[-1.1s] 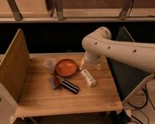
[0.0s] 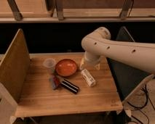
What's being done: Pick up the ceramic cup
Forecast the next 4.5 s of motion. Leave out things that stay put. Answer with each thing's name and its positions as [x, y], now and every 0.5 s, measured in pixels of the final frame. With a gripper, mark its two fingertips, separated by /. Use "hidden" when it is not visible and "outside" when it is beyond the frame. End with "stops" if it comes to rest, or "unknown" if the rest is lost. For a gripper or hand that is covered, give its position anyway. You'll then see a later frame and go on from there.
robot's right gripper: [82, 67]/[97, 68] [82, 67]/[98, 68] [82, 67]/[98, 68] [70, 60]/[84, 57] [58, 60]/[71, 56] [57, 60]/[69, 56] [48, 63]/[60, 59] [48, 64]/[59, 61] [49, 66]/[56, 65] [53, 62]/[54, 61]

